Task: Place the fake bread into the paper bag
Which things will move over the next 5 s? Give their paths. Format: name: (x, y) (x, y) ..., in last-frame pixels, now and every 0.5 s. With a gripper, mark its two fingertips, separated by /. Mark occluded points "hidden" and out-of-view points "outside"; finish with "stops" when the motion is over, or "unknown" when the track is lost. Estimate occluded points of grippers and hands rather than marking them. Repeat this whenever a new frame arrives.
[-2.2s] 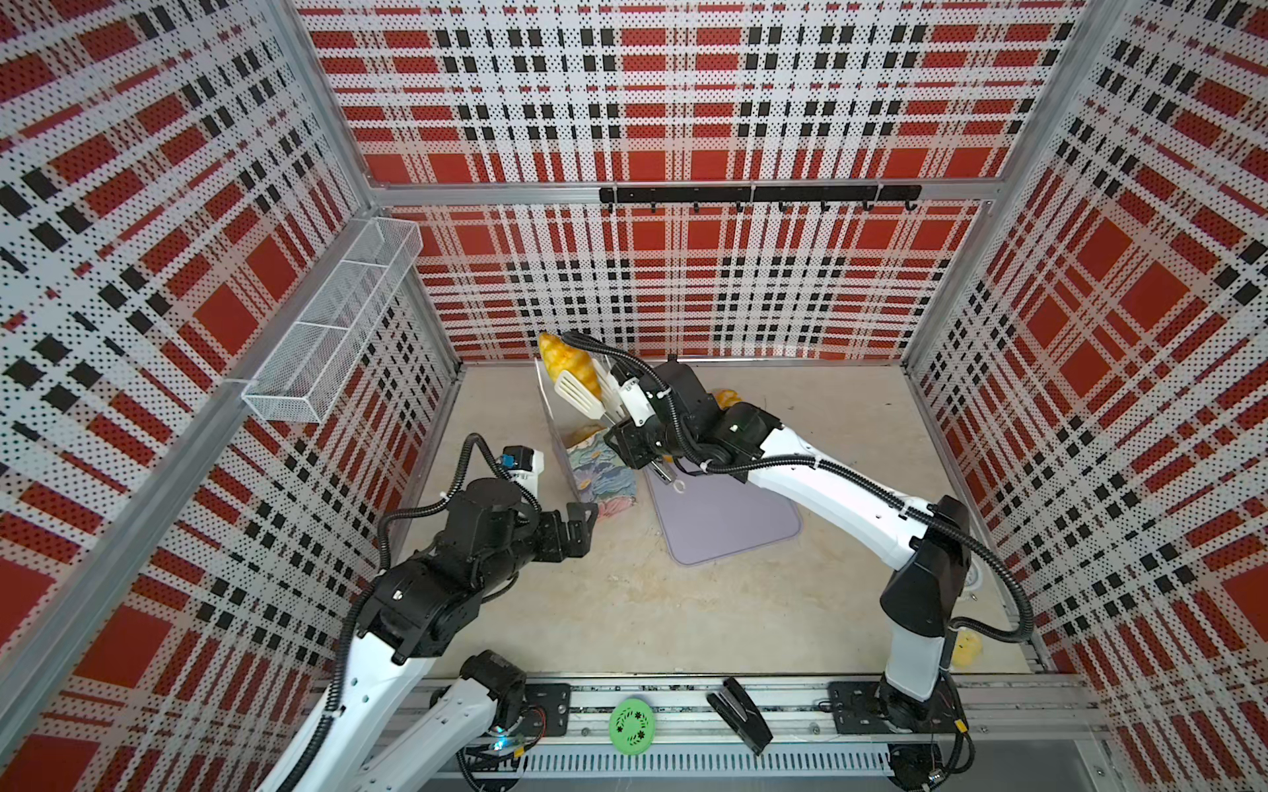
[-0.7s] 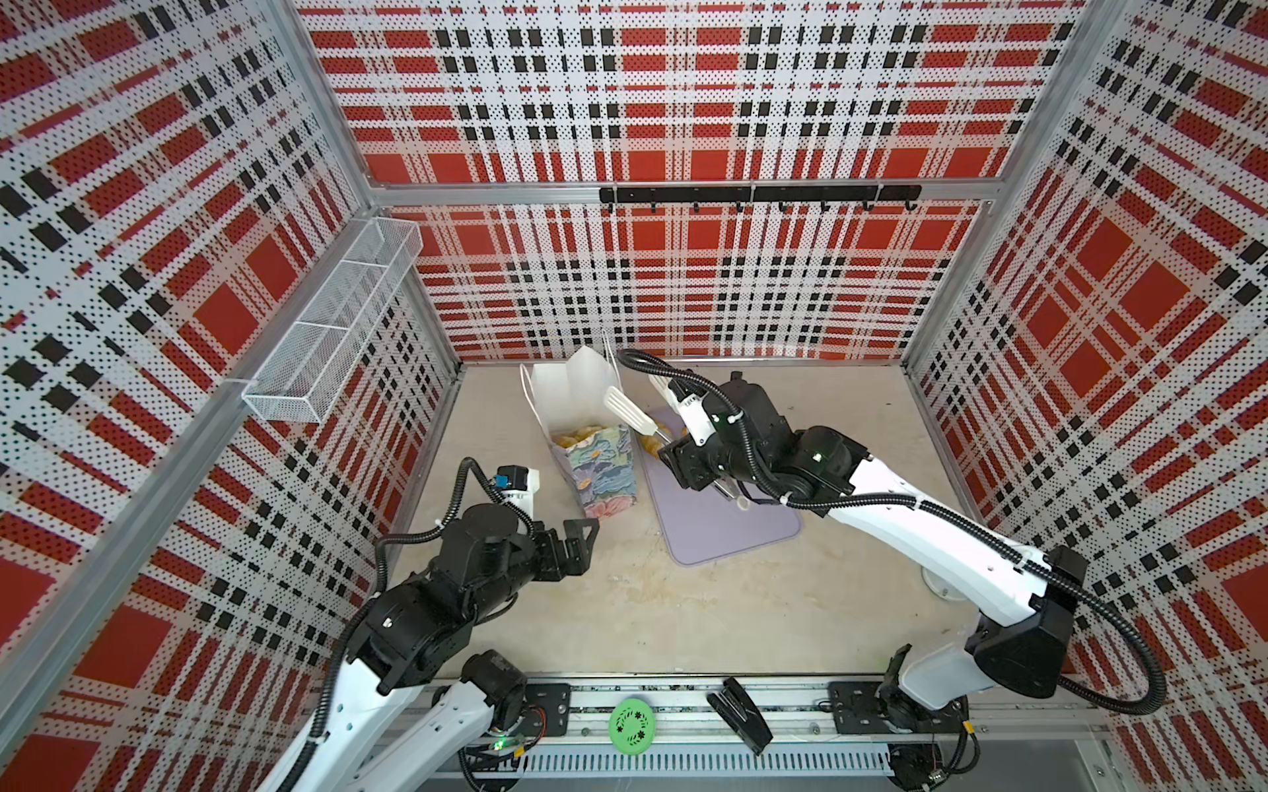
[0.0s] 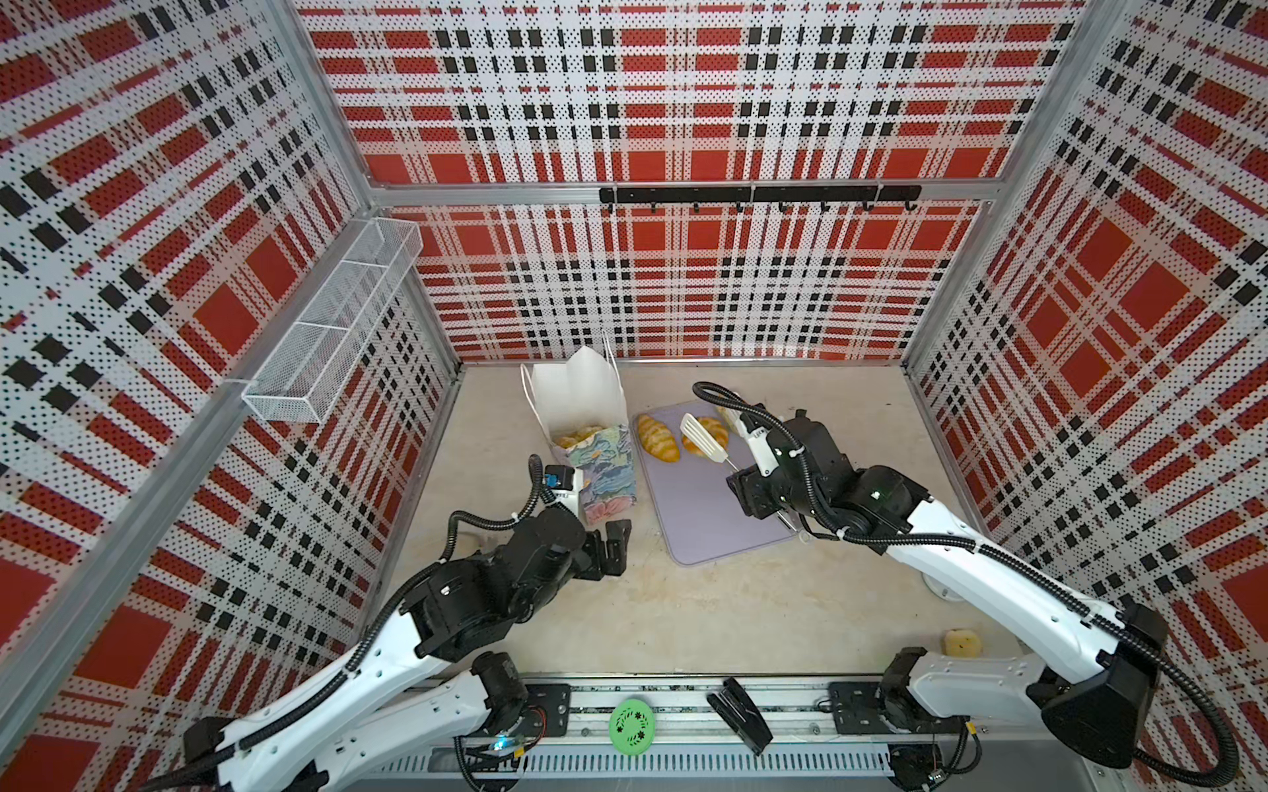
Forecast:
fake croissant: (658, 438) (658, 438) (658, 438) (658, 438) (658, 438) (658, 438) (658, 438) (658, 440) (657, 442) (663, 452) (678, 469)
white-tipped tongs: (741, 467) (757, 493) (763, 507) (755, 517) (729, 503) (716, 496) (705, 490) (702, 487) (699, 485) (708, 492) (729, 517)
left gripper: (630, 521)/(622, 554) (660, 523)/(654, 554) (674, 529)/(668, 560) (660, 546)/(656, 578) (640, 556)/(636, 586) (636, 564)/(633, 594) stops
right gripper: (739, 485)/(769, 469) (757, 509)/(785, 495) (759, 521)/(787, 507) (749, 529)/(775, 517) (723, 517)/(749, 505) (711, 509)/(736, 496) (701, 502)/(724, 488) (698, 498)/(720, 486) (696, 495)/(717, 483) (703, 502)/(723, 490) (723, 527)/(743, 515)

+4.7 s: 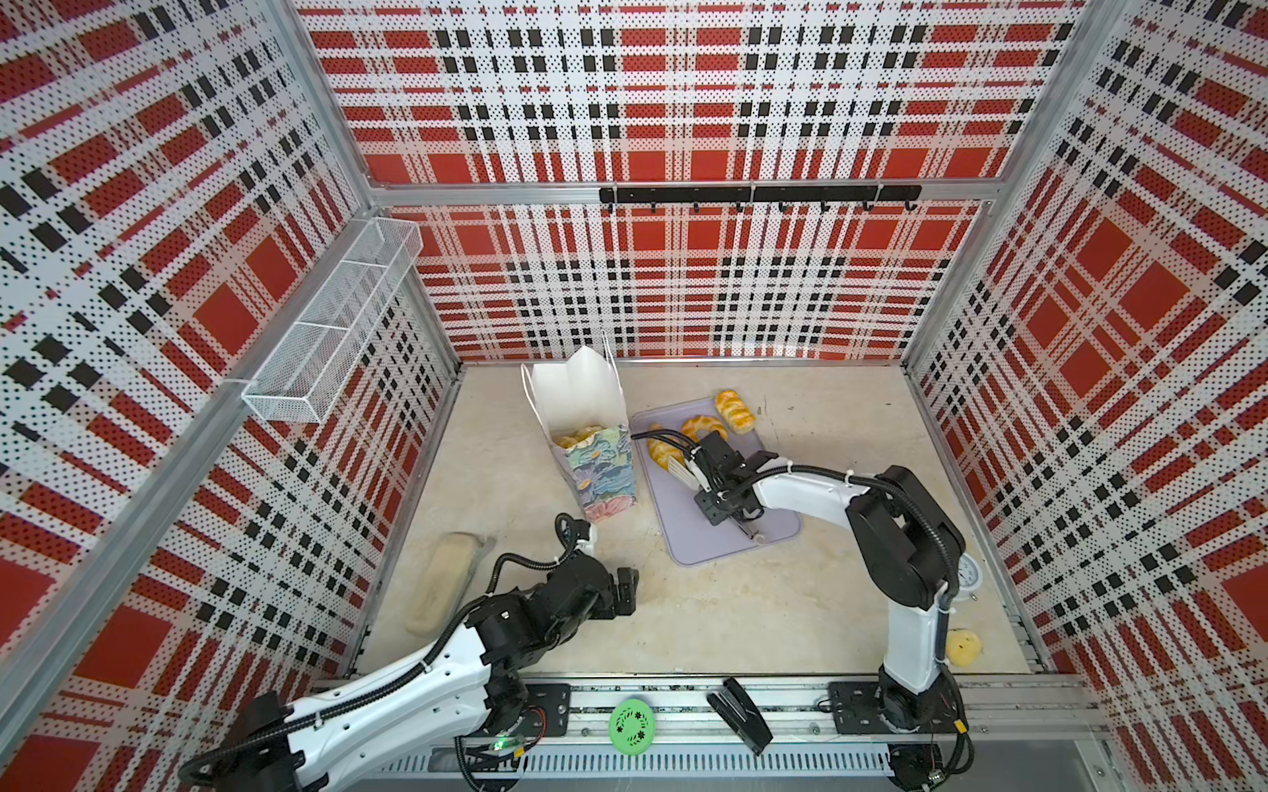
fake croissant: (668, 457) (685, 477) (695, 485) (694, 482) (690, 478) (689, 479) (687, 481) (684, 484) (681, 482) (680, 459) (675, 438)
white-tipped tongs: (713, 497) (739, 531) (739, 529) (728, 519) (722, 514) (722, 517) (723, 521) (722, 525) (721, 526) (723, 515) (720, 500)
left gripper: (636, 570)/(632, 600) (642, 574)/(638, 606) (655, 582)/(650, 614) (661, 584)/(657, 616) (663, 584)/(659, 617) (666, 583)/(661, 615) (667, 582)/(660, 614) (665, 581)/(656, 614) (662, 578)/(652, 612) (652, 565)/(640, 603) (637, 550)/(627, 589)
right gripper: (707, 507)/(727, 495) (733, 541)/(753, 529) (731, 537)/(756, 525) (720, 529)/(746, 517) (716, 525)/(740, 513) (717, 526)/(738, 514) (718, 530)/(738, 518) (720, 535)/(740, 523) (722, 537)/(742, 525) (726, 530)/(745, 518) (723, 517)/(743, 504)

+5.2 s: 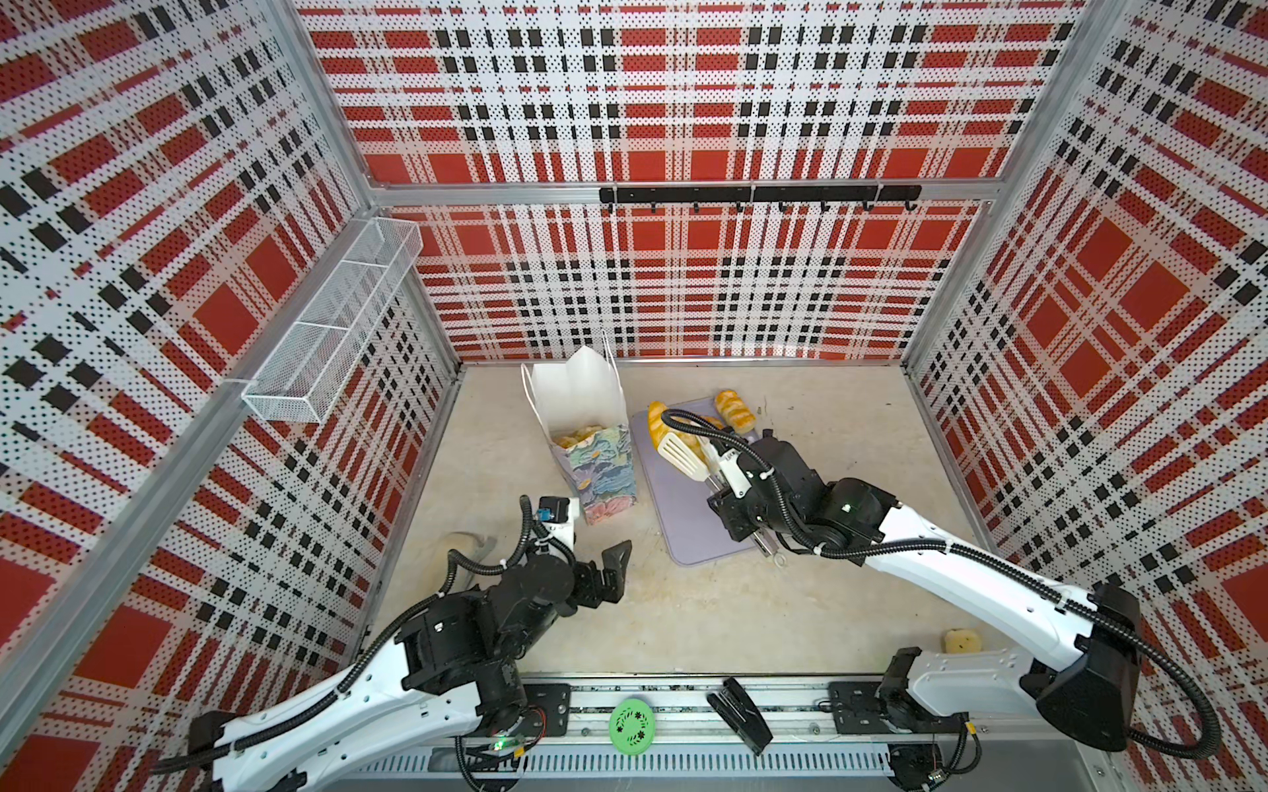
fake croissant: (672, 430) (640, 411) (609, 393) (580, 377) (573, 374) (579, 423) (580, 436) stops
white-tipped tongs: (717, 493) (691, 475) (664, 456) (637, 439) (629, 432) (628, 428) (673, 443) (730, 462) (777, 480) (787, 493) (787, 496)
left gripper: (630, 543)/(620, 582) (622, 534)/(612, 573) (613, 526)/(603, 564) (606, 518)/(597, 554) (604, 517)/(596, 552) (604, 517)/(596, 552) (617, 527)/(609, 563) (632, 540)/(624, 577) (649, 553)/(641, 590) (672, 567)/(666, 600) (689, 577)/(683, 610)
right gripper: (721, 511)/(741, 497) (694, 492)/(714, 478) (666, 473)/(688, 459) (639, 453)/(661, 440) (629, 446)/(651, 432) (627, 445)/(653, 428) (669, 461)/(698, 445) (723, 481)/(754, 466) (770, 499)/(801, 485) (783, 510)/(812, 496) (781, 510)/(810, 498)

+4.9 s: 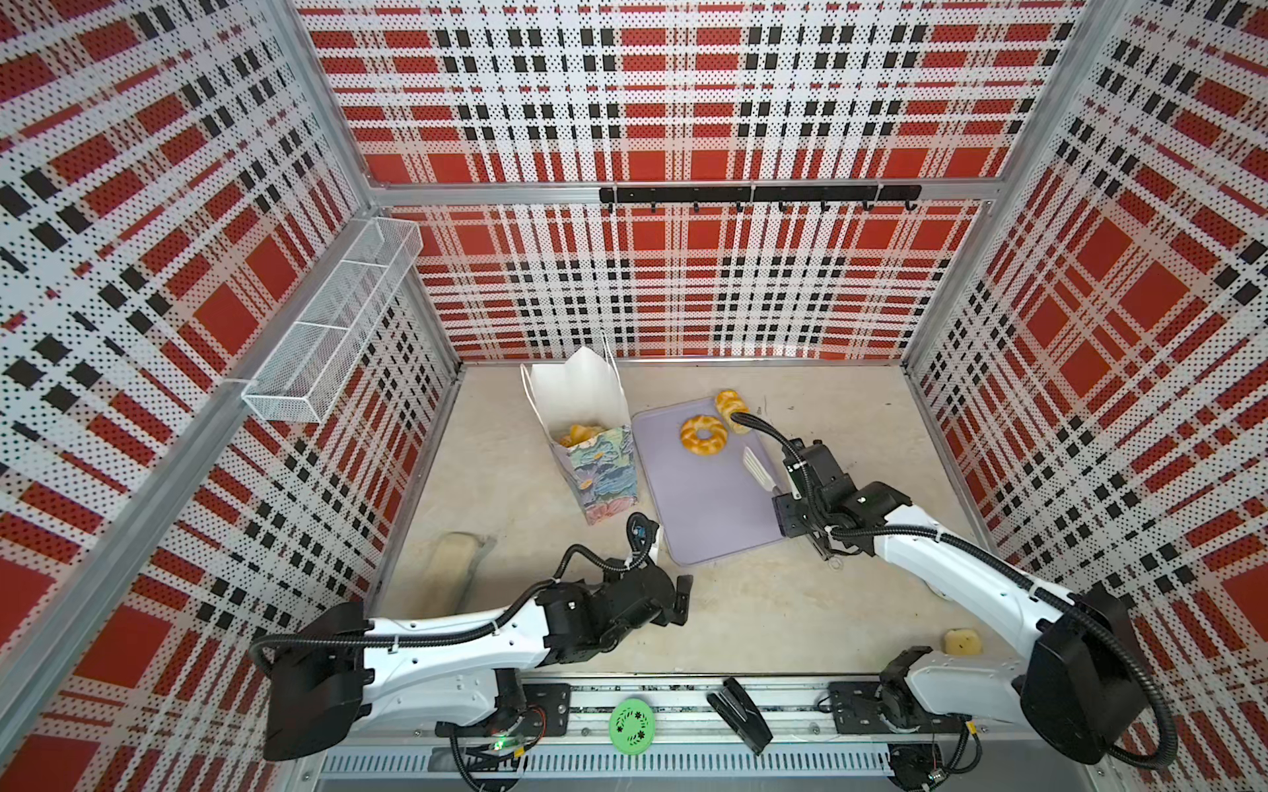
striped oblong bread roll: (733, 410) (733, 411) (733, 411) (733, 412) (733, 412) (733, 412) (734, 416) (737, 439) (739, 461) stops
ring-shaped bread: (703, 434) (703, 434) (703, 434) (703, 434) (703, 434) (703, 434) (703, 435) (697, 442) (685, 453) stops
white-tipped tongs: (789, 499) (782, 485) (775, 471) (769, 457) (766, 451) (765, 450) (767, 457) (775, 483) (777, 506) (772, 500) (769, 497)
right gripper: (783, 513)/(812, 501) (775, 497)/(803, 486) (767, 481)/(794, 471) (759, 465)/(785, 455) (754, 461)/(780, 451) (753, 458)/(776, 448) (756, 464)/(776, 454) (763, 487)/(783, 477) (764, 510)/(786, 500) (758, 506)/(782, 496) (755, 503)/(777, 493)

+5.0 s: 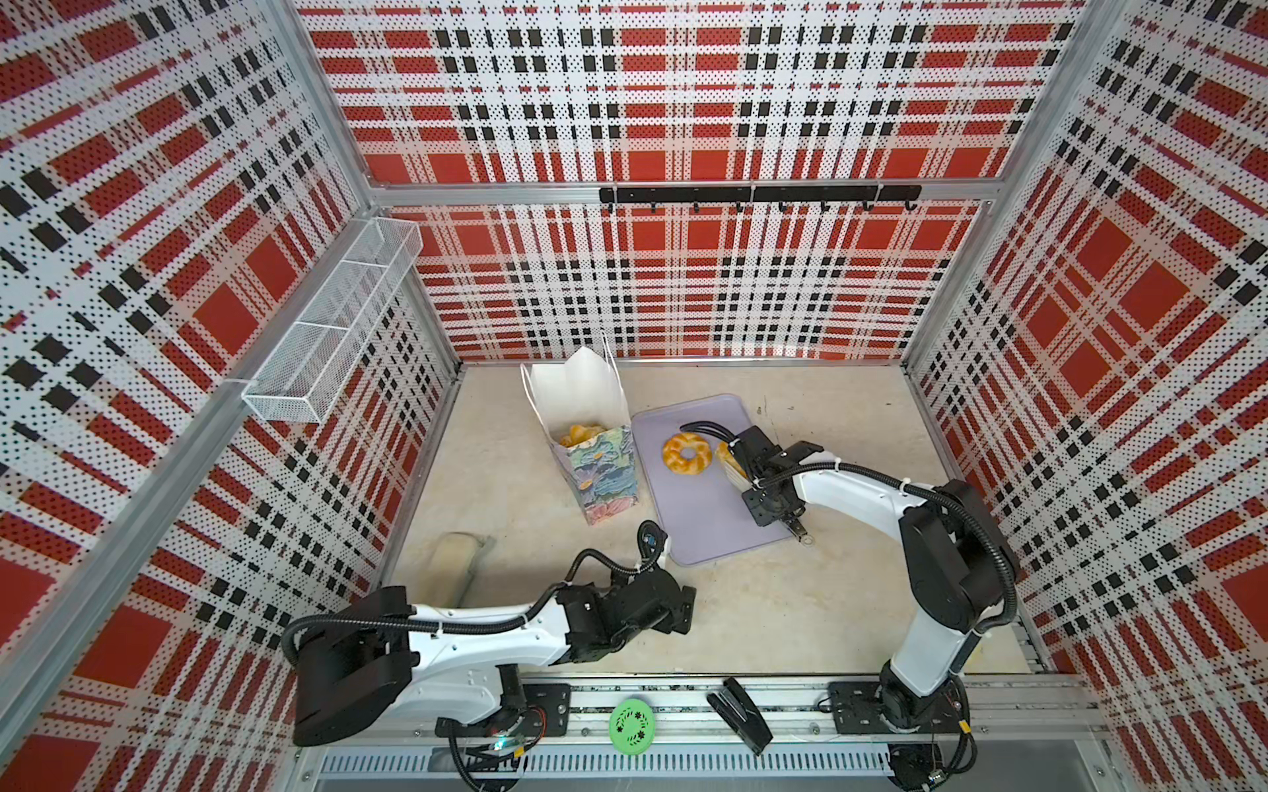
striped oblong bread roll: (735, 459) (731, 458) (728, 456) (720, 450) (706, 435) (675, 413) (629, 397) (603, 398) (578, 400) (576, 409) (574, 418)
white-tipped tongs: (769, 497) (768, 501) (767, 506) (762, 507) (751, 500) (726, 484) (690, 465) (662, 450) (634, 436) (675, 445) (717, 455)
left gripper: (693, 588)/(689, 620) (693, 586)/(687, 620) (693, 584)/(684, 620) (675, 577)/(664, 616) (650, 567)/(638, 610) (623, 556)/(613, 599) (605, 542)/(597, 585) (607, 538)/(599, 578) (610, 535)/(602, 572) (619, 544)/(610, 582) (627, 553)/(617, 592)
right gripper: (755, 503)/(777, 493) (758, 508)/(778, 498) (760, 514)/(780, 504) (759, 518)/(778, 507) (751, 515)/(771, 503) (729, 500)/(749, 486) (689, 479)/(710, 465) (661, 464)/(683, 449) (634, 449)/(658, 434) (674, 461)/(701, 444) (713, 473)/(744, 455)

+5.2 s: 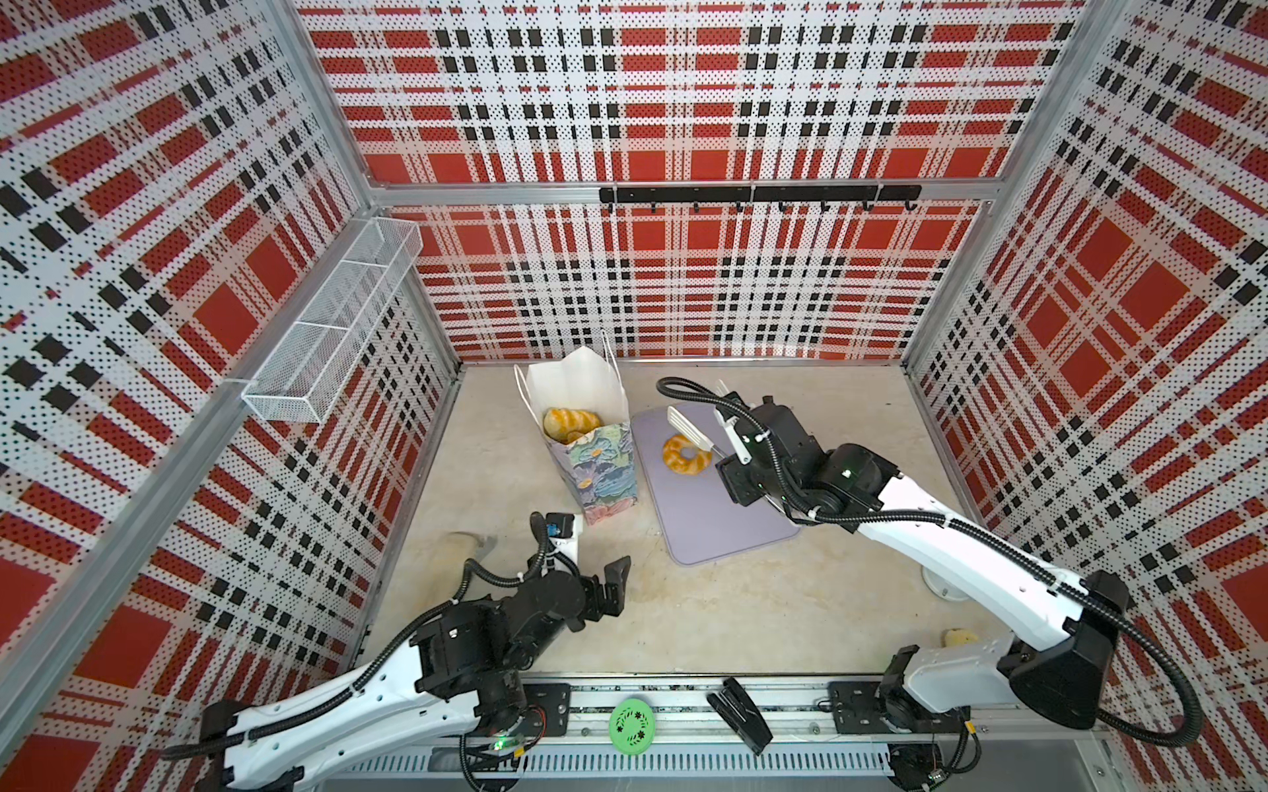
ring-shaped bread: (685, 453) (685, 453) (685, 453) (685, 453) (685, 453) (685, 453) (688, 455) (702, 463) (711, 469) stops
white-tipped tongs: (733, 459) (763, 473) (781, 487) (762, 482) (745, 471) (731, 459) (735, 463) (752, 481) stops
left gripper: (630, 556)/(620, 596) (655, 565)/(645, 603) (668, 570)/(660, 606) (680, 576)/(672, 611) (680, 581)/(673, 615) (675, 584)/(669, 618) stops
right gripper: (729, 477)/(761, 459) (759, 490)/(790, 474) (777, 503)/(806, 487) (758, 495)/(784, 482) (739, 481)/(764, 469) (723, 467)/(746, 455) (726, 468)/(743, 457) (741, 483)/(756, 471) stops

